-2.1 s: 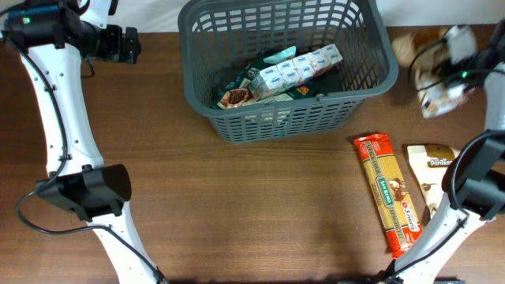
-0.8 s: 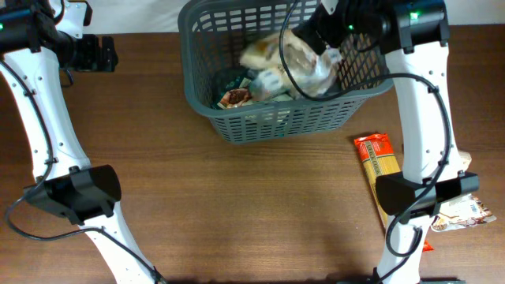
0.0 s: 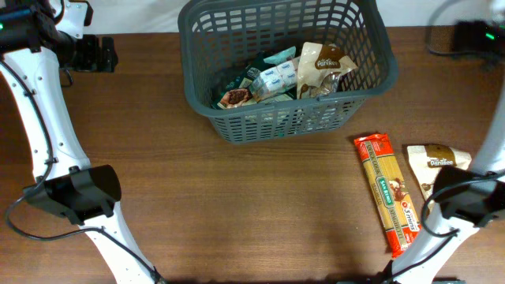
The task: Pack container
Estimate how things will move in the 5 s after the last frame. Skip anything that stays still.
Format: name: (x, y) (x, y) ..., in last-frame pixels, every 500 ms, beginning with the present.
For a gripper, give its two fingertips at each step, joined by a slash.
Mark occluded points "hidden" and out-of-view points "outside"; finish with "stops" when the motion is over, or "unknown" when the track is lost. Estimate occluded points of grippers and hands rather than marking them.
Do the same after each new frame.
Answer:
beige and brown snack pouch: (448, 189) (448, 189) (448, 189) (448, 189) (448, 189) (448, 189) (448, 189) (449, 187) (451, 185) (456, 165) (469, 63)
robot's left gripper: (74, 58)/(118, 60) (73, 56)/(117, 59) (72, 54)/(116, 58) (38, 64)/(83, 61) (27, 68)/(72, 64) (29, 71)/(73, 66) (29, 71)/(73, 66) (32, 75)/(75, 70) stops
robot's right gripper: (457, 49)/outside (445, 110)/(486, 120) (451, 145)/(498, 153) (420, 195)/(461, 205) (431, 180)/(480, 190) (448, 182)/(493, 184) (442, 187)/(480, 189) (433, 189)/(468, 191) (444, 186)/(460, 187) (452, 174)/(452, 174) (503, 45)/(503, 45)

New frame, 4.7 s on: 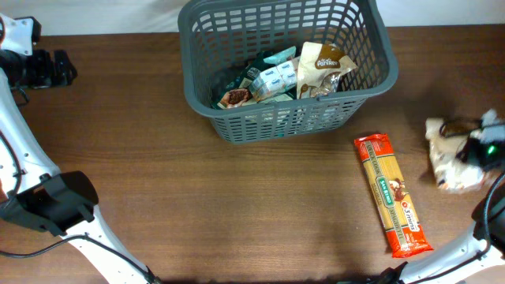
beige and brown snack pouch: (458, 155) (475, 17) (342, 52) (236, 80) stops
robot's left gripper: (33, 77)/(76, 72) (31, 74)/(75, 70) (24, 80)/(70, 76) (23, 82)/(69, 77) (3, 92)/(48, 83) outside/(11, 96) stops
robot's right gripper: (459, 156)/(459, 156) outside outside (248, 62)/(272, 30) (314, 30)/outside (483, 82)/outside (419, 164)/(446, 174) (401, 167)/(432, 159) (393, 170)/(424, 162) (377, 177)/(406, 167) (372, 182)/(394, 176)

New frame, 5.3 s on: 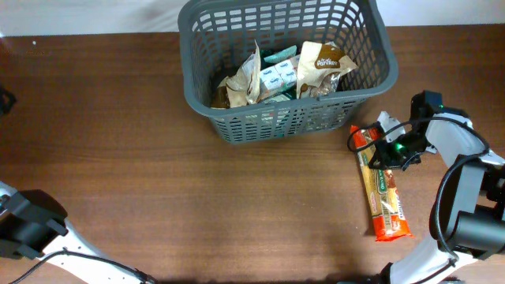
red and yellow spaghetti packet: (380, 183) (394, 149) (451, 82) hidden (297, 43) (295, 49) (290, 93) stops
robot's left gripper: outside/(14, 96) outside/(14, 96) outside/(11, 93) outside/(11, 92) outside/(14, 89) outside/(16, 89) outside/(16, 89) outside/(5, 90) outside outside outside/(47, 95)
robot's right gripper: (373, 166)/(375, 166) (395, 145)/(398, 146) (488, 14)/(491, 15) outside (285, 20)/(287, 18) (282, 43)/(294, 29) (276, 53)/(304, 17) (338, 18)/outside (432, 72)/outside outside (491, 249)/outside

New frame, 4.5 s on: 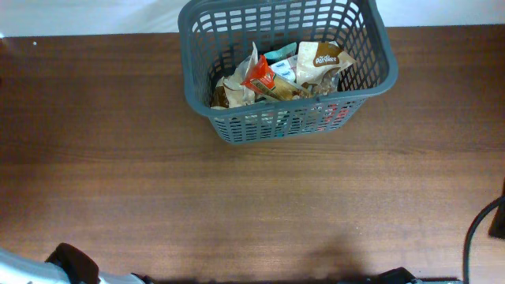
robot's left gripper: outside outside/(47, 95) (44, 148)/(136, 175) (104, 187)/(163, 211) (89, 191)/(147, 198) (90, 174)/(144, 179) stops
robot's right gripper: outside (491, 249)/outside (480, 281)/outside (447, 240)/outside (386, 184)/(437, 185) (356, 182)/(400, 175) (349, 196)/(389, 179) (349, 196)/(389, 179) (353, 185)/(397, 169) (365, 166)/(421, 154) (368, 163)/(421, 155)

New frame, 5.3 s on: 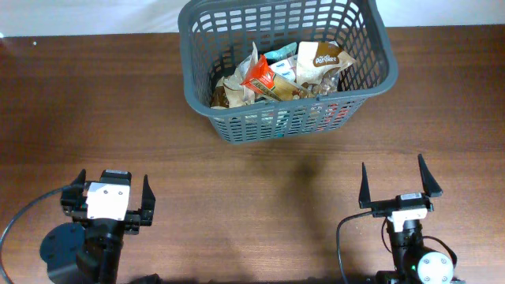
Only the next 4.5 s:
robot's left gripper: (89, 172)/(144, 177) (89, 172)/(144, 177) (89, 172)/(144, 177) (89, 154)/(146, 162) (112, 163)/(175, 175) (137, 171)/(192, 185) (138, 162)/(186, 174) (147, 169)/(190, 182) stops
robot's right gripper: (367, 163)/(417, 155) (355, 175)/(398, 165) stops

